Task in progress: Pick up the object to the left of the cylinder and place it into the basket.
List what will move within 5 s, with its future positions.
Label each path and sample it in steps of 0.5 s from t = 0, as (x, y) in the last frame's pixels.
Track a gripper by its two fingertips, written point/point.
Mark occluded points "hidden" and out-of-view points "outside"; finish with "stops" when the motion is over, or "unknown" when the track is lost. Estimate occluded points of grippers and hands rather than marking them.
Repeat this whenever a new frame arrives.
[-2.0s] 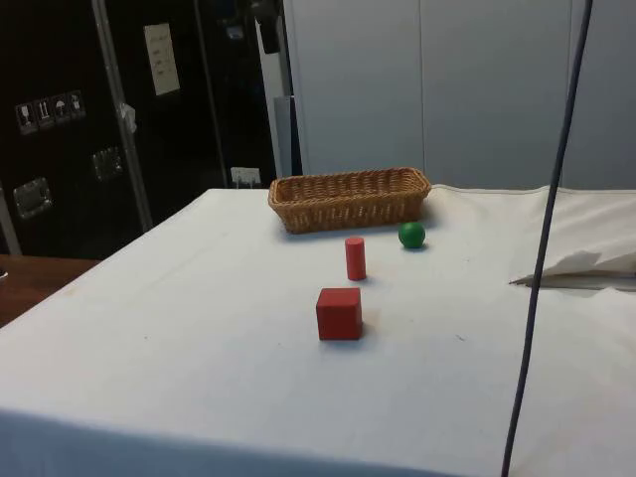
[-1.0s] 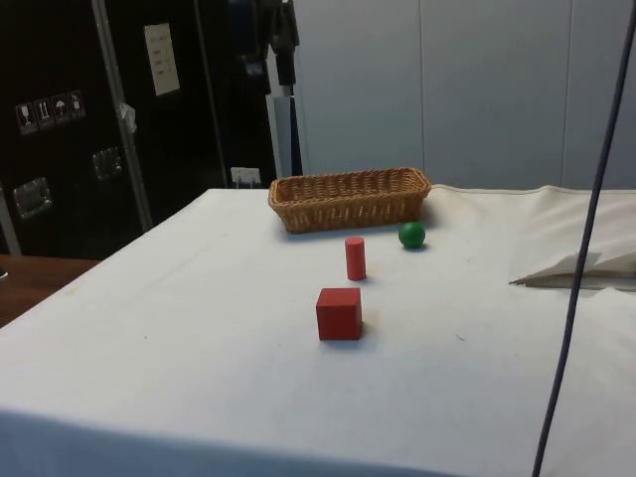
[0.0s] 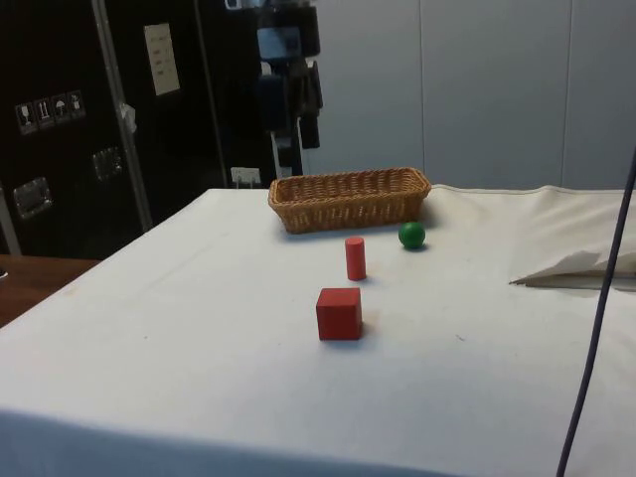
red cube: (339, 314) (339, 314) (339, 314) (339, 314) (339, 314) (339, 314) (339, 314) (339, 314) (338, 312) (330, 303) (326, 276)
black two-finger gripper: (288, 164)/(311, 145) (300, 196)/(321, 174) (312, 231)/(331, 204) (316, 264)/(334, 233) (323, 293)/(338, 256) (326, 312)/(341, 273) (330, 320)/(344, 280) (333, 329)/(346, 292) (334, 330)/(342, 305) (326, 319)/(335, 295) (322, 291)/(331, 269)

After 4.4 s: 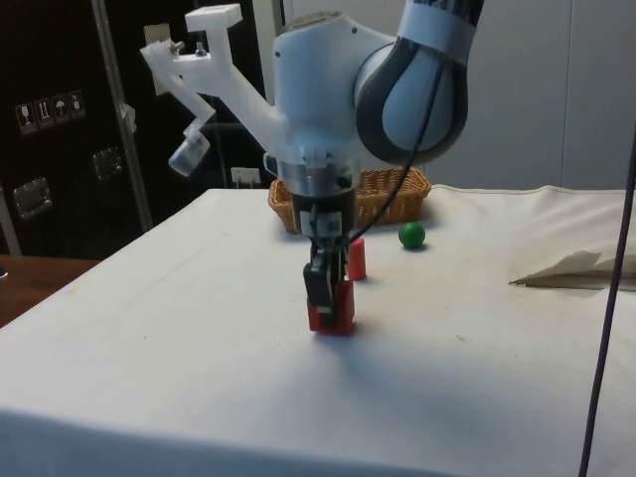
red cube: (331, 308) (327, 282) (323, 255) (315, 227) (308, 197) (311, 175) (320, 166) (330, 161) (341, 159) (350, 161) (348, 167)
black two-finger gripper: (327, 324)/(336, 300) (323, 297)/(332, 274) (319, 269)/(328, 249) (311, 240)/(321, 221) (303, 209)/(314, 192) (306, 186)/(317, 171) (315, 177)/(325, 162) (326, 172)/(335, 158) (337, 170)/(346, 157) (346, 172)/(355, 159) (344, 178)/(353, 165)

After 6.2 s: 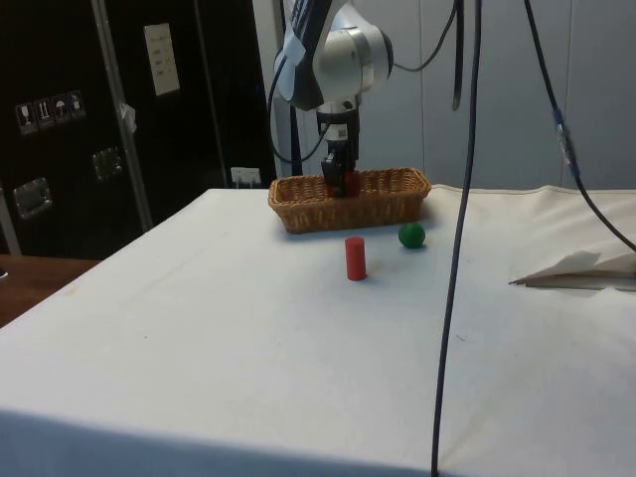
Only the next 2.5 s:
black two-finger gripper: (338, 199)/(348, 185) (338, 199)/(348, 185) (335, 201)/(351, 176) (329, 190)/(347, 166) (320, 171)/(339, 150) (312, 156)/(333, 137)

